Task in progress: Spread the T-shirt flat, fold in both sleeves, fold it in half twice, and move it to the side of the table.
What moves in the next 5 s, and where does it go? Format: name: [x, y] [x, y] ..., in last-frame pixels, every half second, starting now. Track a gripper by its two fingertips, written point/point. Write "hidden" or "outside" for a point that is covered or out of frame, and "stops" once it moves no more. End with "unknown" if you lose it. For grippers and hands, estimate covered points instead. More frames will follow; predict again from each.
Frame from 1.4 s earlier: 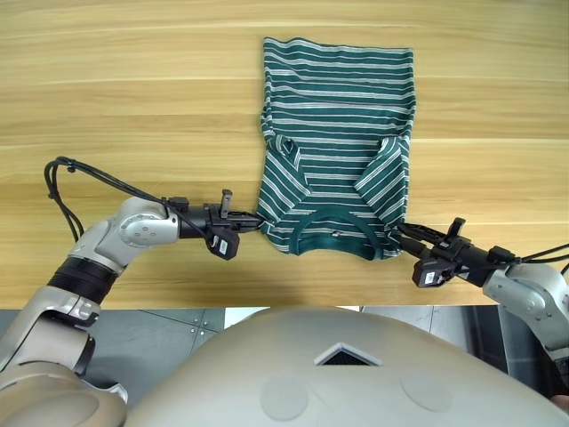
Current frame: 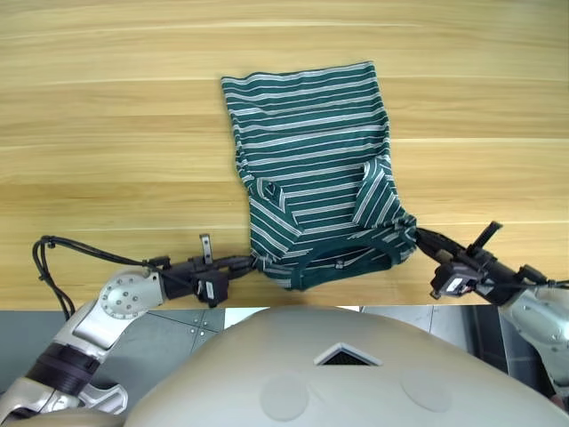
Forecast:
green striped T-shirt: [318, 176] [316, 148] [314, 120] [313, 108] [314, 106] [338, 143] [373, 199] [361, 182] [329, 156] [315, 168] [313, 172]
left gripper: [257, 259]/[256, 264] [245, 185]/[247, 190] [234, 111]/[238, 115] [207, 85]/[219, 87] [169, 89]/[194, 91] [156, 87]/[188, 92] [244, 94]/[268, 115] [347, 117]/[356, 151] [311, 123]/[321, 152] [154, 28]/[203, 60] [204, 162]/[218, 189]
right gripper: [411, 235]/[413, 229] [394, 153]/[398, 147] [378, 70]/[383, 66] [339, 62]/[342, 53] [286, 103]/[283, 86] [300, 175]/[299, 152] [429, 147]/[454, 132] [509, 0]/[563, 0] [474, 3]/[530, 0] [452, 71]/[494, 48] [398, 194]/[408, 173]

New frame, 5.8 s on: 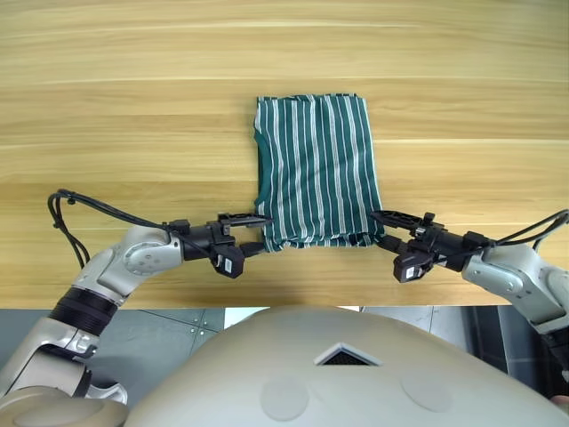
green striped T-shirt: [317, 173] [317, 173] [311, 164] [310, 165] [304, 151] [303, 129] [302, 122] [301, 114] [305, 112] [309, 110] [389, 136]
left gripper: [273, 220]/[268, 246] [275, 231]/[271, 240] [270, 220]/[268, 228] [262, 215]/[262, 222] [252, 181]/[256, 188] [239, 125]/[248, 134] [220, 102]/[240, 115] [201, 78]/[232, 97] [167, 90]/[206, 97] [133, 101]/[180, 96] [134, 97]/[181, 90]
right gripper: [373, 238]/[370, 213] [367, 238]/[365, 230] [362, 226]/[360, 219] [363, 222]/[362, 215] [363, 173]/[364, 163] [357, 116]/[361, 102] [348, 91]/[362, 70] [339, 66]/[363, 38] [311, 85]/[336, 59] [283, 104]/[309, 80] [309, 74]/[340, 57]

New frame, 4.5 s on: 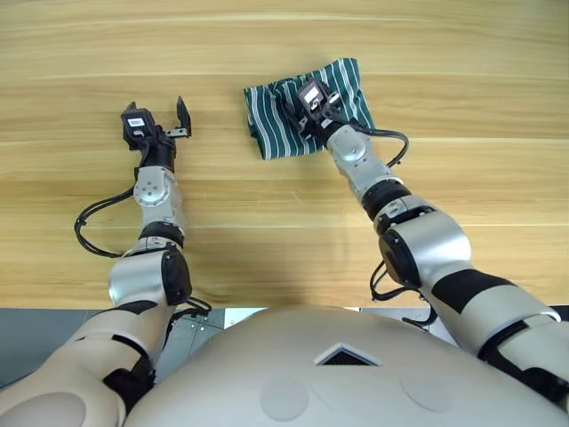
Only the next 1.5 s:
green striped T-shirt: [309, 110] [389, 136] [470, 162] [551, 188]
left gripper: [133, 101]/[180, 96] [134, 97]/[181, 90] [135, 93]/[183, 84] [135, 89]/[184, 77]
right gripper: [283, 104]/[309, 80] [309, 74]/[340, 57] [336, 44]/[372, 34] [363, 13]/[404, 12]

